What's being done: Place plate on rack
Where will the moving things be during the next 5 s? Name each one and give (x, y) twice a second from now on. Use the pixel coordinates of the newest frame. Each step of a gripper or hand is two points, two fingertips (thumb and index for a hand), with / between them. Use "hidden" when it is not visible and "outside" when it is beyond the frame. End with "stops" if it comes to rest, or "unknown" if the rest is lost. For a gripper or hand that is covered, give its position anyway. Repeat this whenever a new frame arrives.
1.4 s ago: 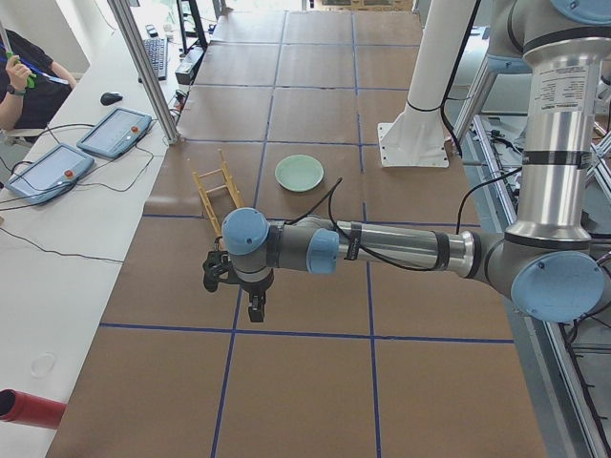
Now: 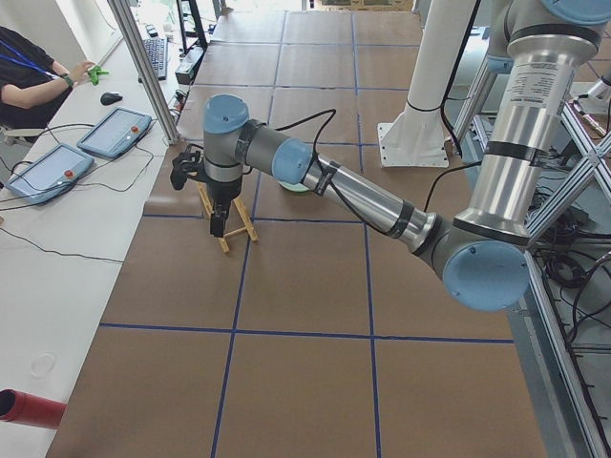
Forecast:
light green plate: (299, 173) (299, 173) (299, 173) (299, 173) (299, 173) (299, 173) (300, 173) (301, 173) (302, 171) (287, 147) (273, 124)
human hand on the left: (90, 65)/(95, 64) (72, 68)/(80, 66) (54, 70)/(65, 68) (41, 72)/(53, 70) stops
human hand on the right: outside outside outside (53, 76)/(43, 81) (57, 76)/(60, 84) (59, 75)/(67, 85) stops
robot's left gripper: (222, 223)/(229, 196) (255, 162)/(258, 142) (283, 150)/(284, 135) (298, 157)/(297, 143) (298, 163)/(298, 149) (300, 165)/(300, 152) (302, 164)/(302, 152) (303, 163)/(303, 155) (303, 157)/(303, 156) (307, 140)/(307, 139) (281, 108)/(281, 108)

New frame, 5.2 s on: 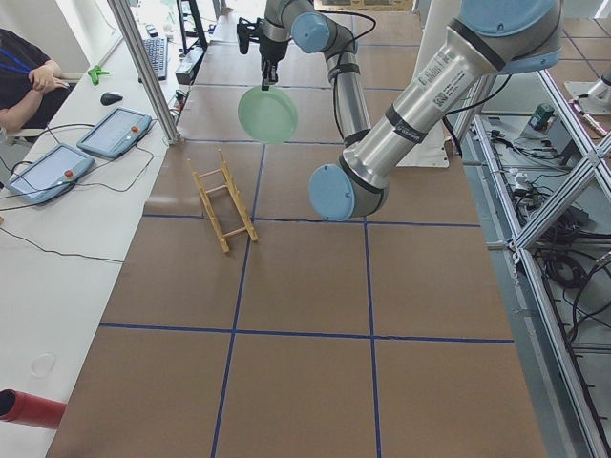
light green plate: (267, 114) (258, 118) (248, 122) (233, 123) (204, 120) (196, 132) (198, 140) (200, 148) stops
robot's left gripper: (267, 94)/(266, 93) (250, 81)/(250, 81) (256, 89)/(256, 88) (237, 96)/(237, 96) (209, 96)/(209, 95) (203, 108)/(203, 107) (208, 120)/(207, 119) (206, 128)/(206, 128) (205, 131)/(204, 131) (205, 127)/(205, 126) (206, 121)/(206, 120)

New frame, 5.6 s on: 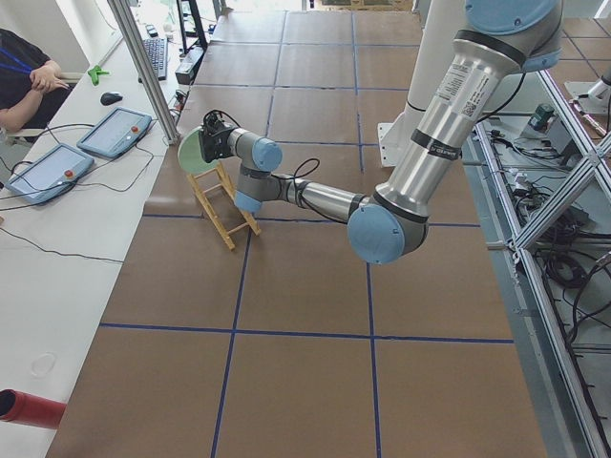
light green plate: (199, 150) (198, 152) (197, 154) (199, 158) (202, 162) stops
robot's left gripper: (204, 127)/(204, 126) (203, 125)/(202, 124) (200, 129)/(200, 128) (199, 136)/(199, 135) (200, 139)/(200, 138) (204, 149)/(200, 129) (201, 156)/(199, 129) (202, 170)/(206, 144) (210, 182)/(219, 156) (211, 198)/(226, 177) (229, 250)/(245, 227)

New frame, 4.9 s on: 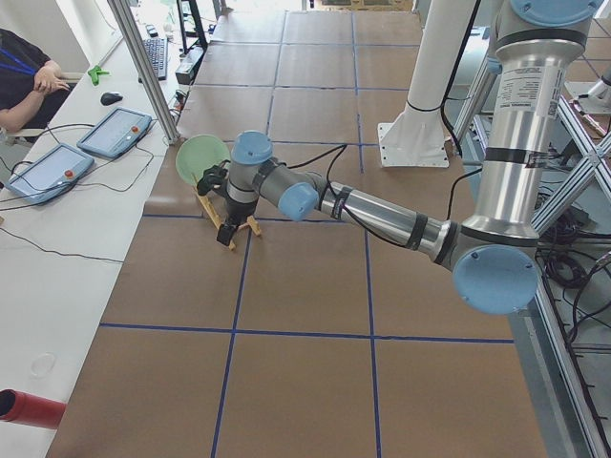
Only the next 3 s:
robot's left gripper: (224, 241)/(241, 219) (252, 293)/(263, 263) (267, 324)/(271, 290) (268, 330)/(272, 295) (266, 335)/(273, 301) (269, 338)/(276, 303) (271, 339)/(277, 304)

